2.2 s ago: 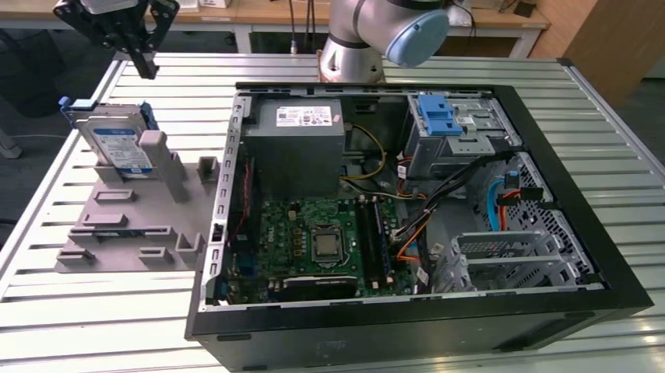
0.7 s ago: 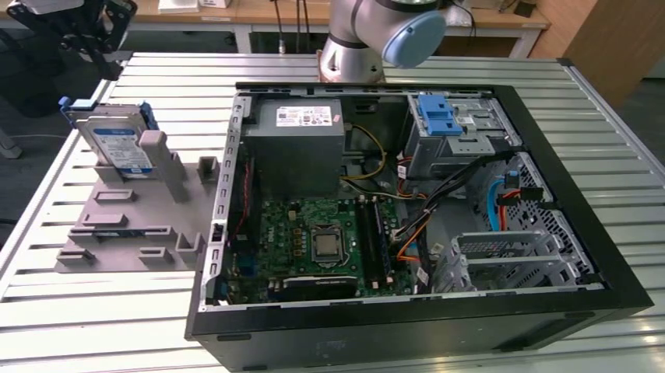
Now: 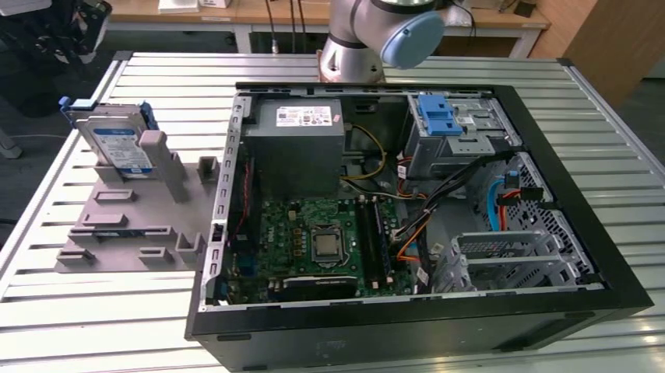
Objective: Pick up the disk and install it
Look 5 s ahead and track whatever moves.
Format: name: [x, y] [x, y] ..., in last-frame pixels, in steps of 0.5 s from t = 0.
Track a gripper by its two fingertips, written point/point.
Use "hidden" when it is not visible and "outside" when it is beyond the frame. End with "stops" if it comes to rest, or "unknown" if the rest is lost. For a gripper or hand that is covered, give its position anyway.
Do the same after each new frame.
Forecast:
gripper: [94, 79]/[93, 79] [77, 79]/[76, 79] [75, 79]/[75, 79] stops

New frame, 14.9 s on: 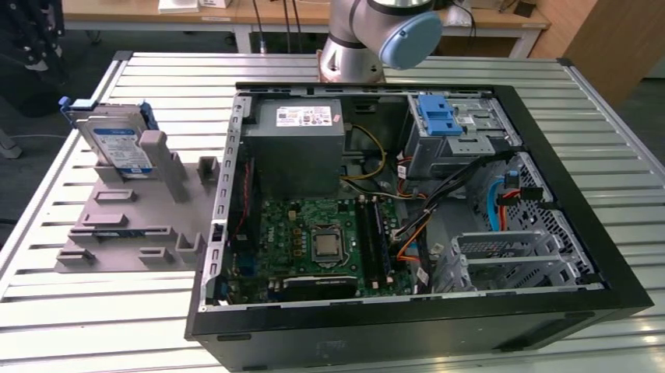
gripper: [63, 81]/[62, 83] [69, 79]/[60, 89] [78, 78]/[60, 99] [85, 83]/[66, 106] [89, 85]/[68, 111] [91, 90]/[72, 116] [93, 94]/[74, 120] [93, 95]/[75, 121] [94, 98]/[76, 124] [96, 101]/[78, 127] [99, 105]/[82, 131]

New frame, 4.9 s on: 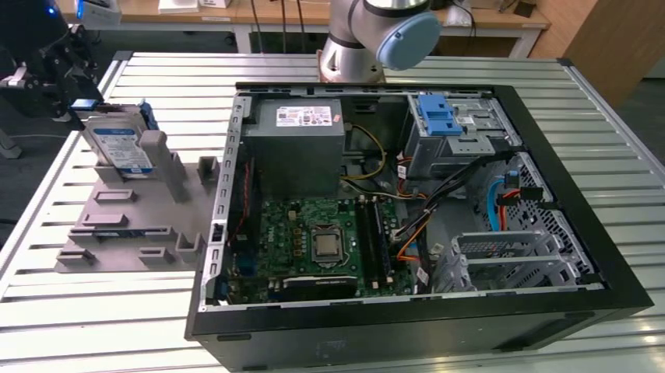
gripper: [98, 104]/[81, 130] [99, 109]/[85, 131] [100, 112]/[86, 132] [100, 114]/[88, 133] [102, 116]/[90, 135] [102, 117]/[90, 135] stops

